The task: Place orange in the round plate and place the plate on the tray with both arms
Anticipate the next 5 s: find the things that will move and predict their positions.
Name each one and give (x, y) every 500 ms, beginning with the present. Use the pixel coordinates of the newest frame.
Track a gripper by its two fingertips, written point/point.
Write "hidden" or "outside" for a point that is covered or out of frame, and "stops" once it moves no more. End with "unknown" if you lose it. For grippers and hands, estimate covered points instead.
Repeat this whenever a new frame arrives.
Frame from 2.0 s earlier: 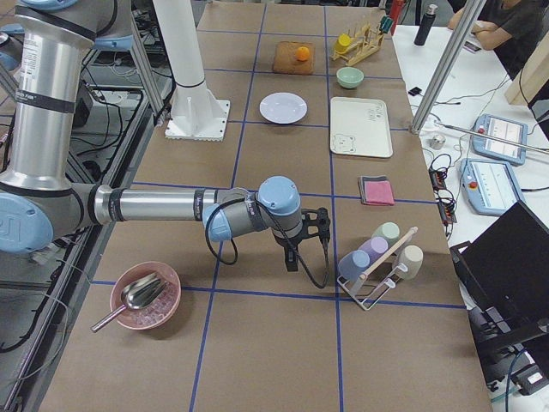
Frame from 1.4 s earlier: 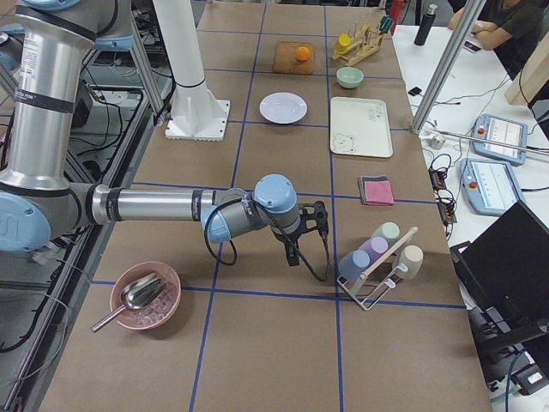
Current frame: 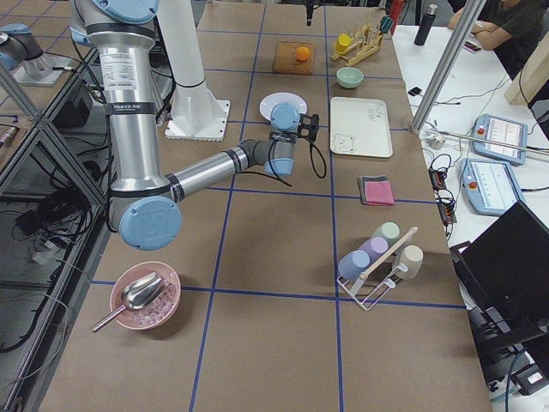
orange: (303, 54) (303, 54) (303, 54) (303, 54) (303, 55) (303, 55) (305, 61) (308, 68) (303, 78) (290, 91) (285, 101)
robot's left gripper: (307, 22)/(307, 29) (305, 35)/(306, 42) (303, 43)/(304, 51) (303, 47)/(305, 54) (302, 50)/(303, 58) (300, 54)/(302, 61) (306, 57)/(308, 63) (310, 63)/(313, 70) (302, 78)/(305, 85) (288, 90)/(290, 97) (282, 95)/(283, 103)
robot's right gripper: (290, 118)/(286, 141) (280, 99)/(275, 121) (273, 91)/(269, 112) (270, 84)/(266, 105) (270, 83)/(266, 104) (270, 83)/(266, 104) (275, 88)/(272, 109) (286, 93)/(284, 113) (289, 99)/(287, 119) (286, 105)/(283, 125) (280, 106)/(278, 125)

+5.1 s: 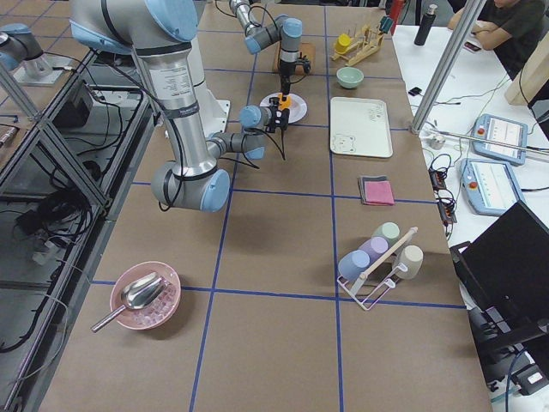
orange: (284, 102) (284, 102) (284, 102) (285, 99) (310, 99) (340, 100) (357, 104) (360, 112) (361, 116) stops
white round plate: (283, 108) (284, 108) (284, 106) (285, 103) (310, 102) (339, 102) (354, 107) (356, 116) (356, 120) stops
robot's left gripper: (282, 95)/(283, 103) (283, 93)/(285, 102) (292, 80)/(294, 87) (304, 60)/(305, 66) (315, 37)/(313, 43) (327, 29)/(322, 37) (330, 28)/(325, 36) (331, 27)/(326, 36) (331, 27)/(326, 35) (330, 16)/(325, 25) (320, 3)/(315, 12)
robot's right gripper: (280, 106)/(277, 125) (279, 106)/(277, 124) (279, 107)/(278, 119) (280, 108)/(280, 109) (297, 90)/(297, 91) (329, 98)/(329, 98) (343, 109)/(343, 110) (345, 113)/(343, 117) (332, 109)/(326, 127) (318, 109)/(316, 127) (333, 122)/(336, 138)

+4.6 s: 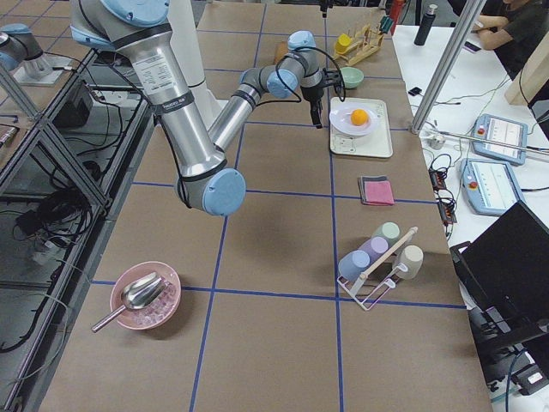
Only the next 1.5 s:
robot's left gripper: (329, 12)/(323, 21) (316, 2)/(313, 10) outside/(309, 8) outside/(307, 8)
robot's right gripper: (320, 111)/(319, 128) (335, 133)/(340, 150) (318, 198)/(324, 223) (293, 231)/(294, 259)

